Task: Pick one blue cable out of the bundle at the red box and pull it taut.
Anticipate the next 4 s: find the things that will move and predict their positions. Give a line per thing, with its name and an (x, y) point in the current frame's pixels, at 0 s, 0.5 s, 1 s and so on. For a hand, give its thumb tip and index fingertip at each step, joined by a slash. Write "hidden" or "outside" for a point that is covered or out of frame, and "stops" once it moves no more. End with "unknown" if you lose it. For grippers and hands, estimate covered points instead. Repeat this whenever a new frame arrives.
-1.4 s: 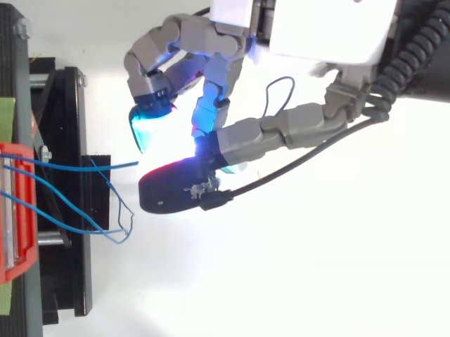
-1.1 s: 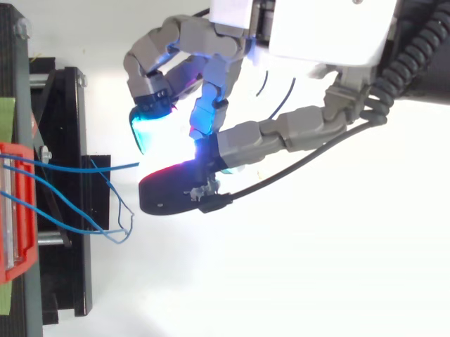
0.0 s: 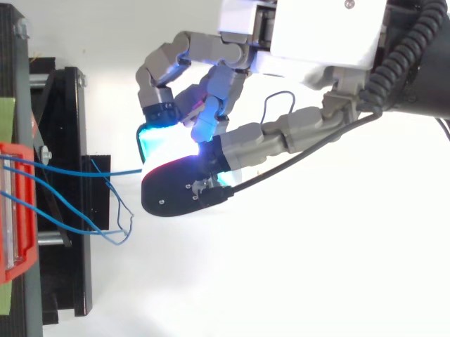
blue cable: (82, 174) (86, 178) (88, 181) stops
robot hand: (146, 192)/(162, 177) (156, 194)/(169, 182) (161, 196)/(172, 187) (161, 196)/(172, 186) (160, 196)/(171, 186) (161, 198)/(168, 187) stops

